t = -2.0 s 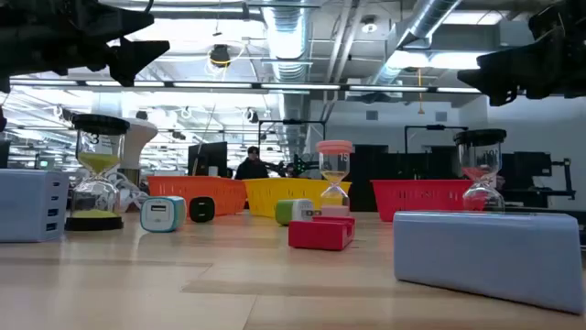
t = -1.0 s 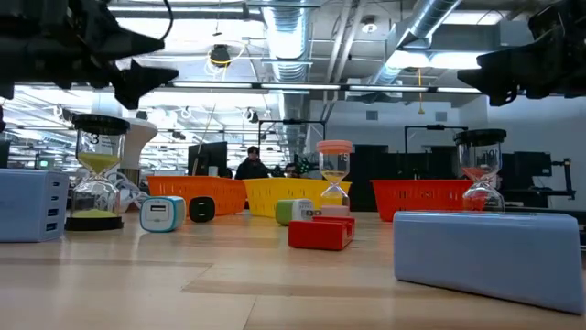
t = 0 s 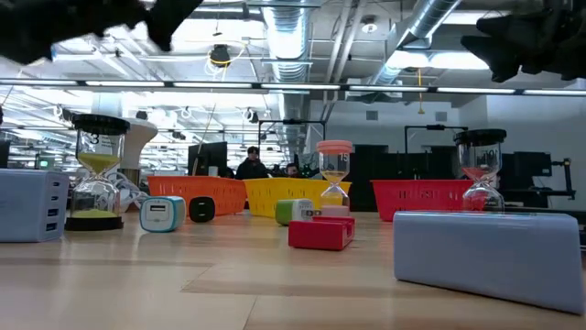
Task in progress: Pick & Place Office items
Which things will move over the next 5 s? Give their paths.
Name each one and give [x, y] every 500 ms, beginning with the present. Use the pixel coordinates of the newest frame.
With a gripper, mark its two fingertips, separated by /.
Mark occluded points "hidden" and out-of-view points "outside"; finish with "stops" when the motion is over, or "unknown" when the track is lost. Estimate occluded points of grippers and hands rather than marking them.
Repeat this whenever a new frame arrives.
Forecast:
small black charger: [201, 209] [201, 209] [201, 209] [201, 209] [201, 209] [201, 209] [201, 209] [201, 209] [203, 207] [205, 192] [208, 160]
robot's left gripper: outside [234, 0]/outside [250, 26]/[244, 17] [249, 115]/[228, 121] [216, 182]/[183, 186] [217, 188]/[178, 196] [227, 199]/[188, 209] [211, 212]/[175, 220] [208, 212]/[186, 218] [218, 182]/[202, 187] [223, 124]/[219, 127]
robot's right gripper: [476, 28]/[461, 43] [473, 48]/[458, 64] [473, 46]/[458, 63] [473, 49]/[458, 66] [472, 50]/[457, 67] [472, 60]/[457, 75] [472, 64]/[457, 79] stops

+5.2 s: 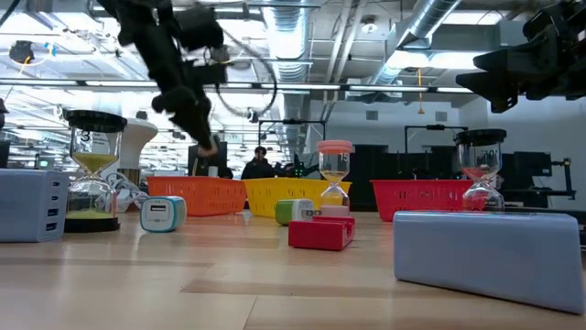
black hourglass with yellow sand: [93, 171] [93, 171] [93, 171] [93, 171] [93, 171] [93, 171] [93, 171] [93, 171] [92, 171] [119, 169] [170, 166]
robot's left gripper: [211, 149]/[208, 151] [202, 188]/[201, 190] [206, 179]/[205, 181] [215, 114]/[216, 108] [206, 63]/[195, 43] [178, 71]/[144, 41] [153, 107]/[124, 84] [137, 142]/[105, 129] [124, 152]/[91, 144] [122, 152]/[94, 145] [189, 147]/[179, 143]

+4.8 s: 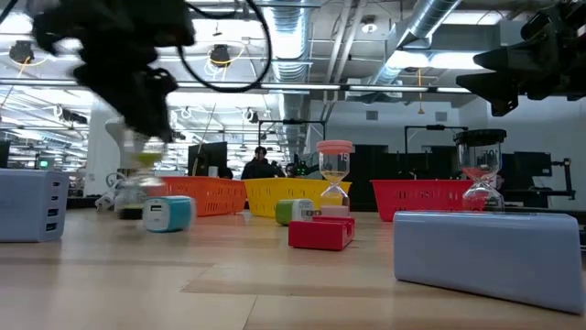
black hourglass with yellow sand: [145, 167] [218, 155] [264, 136] [263, 162] [261, 178] [266, 179] stops
robot's left gripper: [173, 143]/[159, 139] [240, 127]/[236, 123] [264, 112]/[266, 110] [267, 143]/[269, 143] [266, 159]/[268, 161] [268, 138]/[272, 138] [261, 77]/[268, 65] [259, 72]/[260, 57] [252, 88]/[251, 76] stops
robot's right gripper: [472, 63]/[457, 82] [472, 64]/[457, 82] [472, 63]/[457, 81] [472, 64]/[457, 82] [472, 64]/[457, 82] [472, 63]/[457, 81] [472, 63]/[457, 82] [484, 20]/[463, 47] outside/[442, 13] [388, 20]/[366, 42] [376, 159]/[326, 160]

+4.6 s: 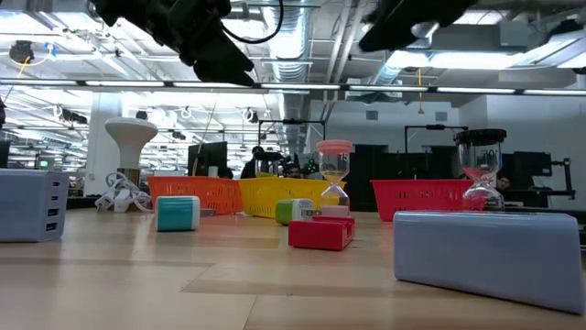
red phone stand: [321, 233] [321, 233] [321, 233] [321, 233] [319, 233] [318, 232] [318, 230] [362, 188] [372, 139] [378, 119] [396, 144]
robot's right gripper: [387, 29]/[359, 51] [372, 173]/[323, 173] [354, 215]/[301, 212] [346, 215]/[293, 211] [345, 226]/[291, 220] [340, 245]/[287, 237] [331, 240]/[300, 236] [374, 191]/[353, 193] [377, 139]/[361, 142] [393, 111]/[383, 114] [403, 163]/[395, 163]

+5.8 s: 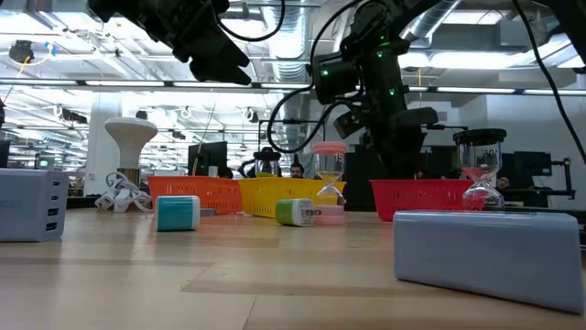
white four-port USB charger: [29, 205] [29, 205] [29, 205] [29, 205] [29, 205] [29, 205] [29, 205] [32, 205] [67, 194] [146, 171] [173, 171]
robot's left gripper: [250, 82]/[248, 66] [250, 82]/[248, 66] [250, 78]/[246, 61] [195, 16]/outside [110, 96]/[68, 53] [81, 171]/[46, 153] [54, 195]/[10, 183] [51, 209]/[17, 204] [58, 200]/[42, 195] [168, 168]/[168, 162] [210, 111]/[213, 109]
robot's right gripper: [405, 185]/[395, 184] [418, 152]/[408, 154] [397, 70]/[391, 75] [402, 27]/[391, 40] [387, 36]/[373, 51] [369, 37]/[358, 52] [367, 38]/[356, 53] [368, 42]/[357, 56] [375, 51]/[363, 64] stops

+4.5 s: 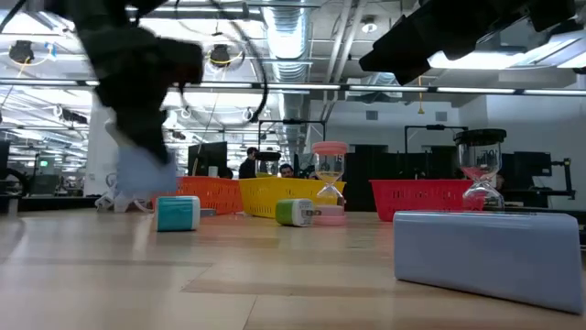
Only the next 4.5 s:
white four-port USB charger: [146, 171] [173, 171] [200, 171] hidden hidden hidden hidden hidden hidden hidden
robot's left gripper: [168, 168]/[168, 162] [210, 111]/[213, 109] [206, 159]/[209, 161] [203, 173]/[207, 176] [207, 171]/[210, 173] [218, 166]/[223, 166] [229, 99]/[233, 94] [230, 88]/[234, 82] stops
robot's right gripper: [374, 51]/[363, 65] [373, 52]/[361, 65] [373, 53]/[361, 65] [373, 54]/[361, 66] [372, 61]/[360, 73] [345, 98]/[338, 106] [325, 94]/[323, 98] [321, 117]/[318, 129] [298, 130]/[299, 138] [307, 166]/[308, 171]

